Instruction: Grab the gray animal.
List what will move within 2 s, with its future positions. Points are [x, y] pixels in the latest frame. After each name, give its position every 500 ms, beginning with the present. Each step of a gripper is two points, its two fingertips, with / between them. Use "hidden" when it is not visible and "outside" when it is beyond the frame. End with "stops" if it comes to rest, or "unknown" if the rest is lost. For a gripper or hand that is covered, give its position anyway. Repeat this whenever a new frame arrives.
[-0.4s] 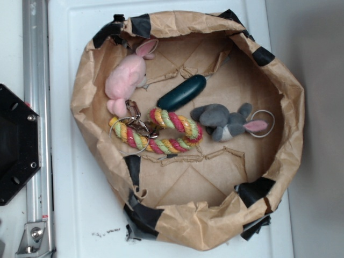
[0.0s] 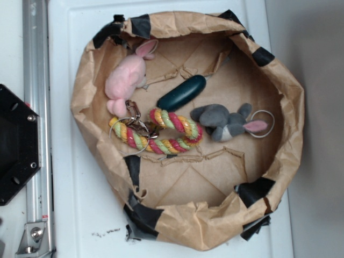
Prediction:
gray plush bunny: [226, 123] [226, 123] [226, 123] [231, 129] hidden
robot's right gripper: outside [134, 87]/[150, 156] [201, 83]/[204, 137] [236, 116]/[236, 165] [232, 124]/[229, 164]

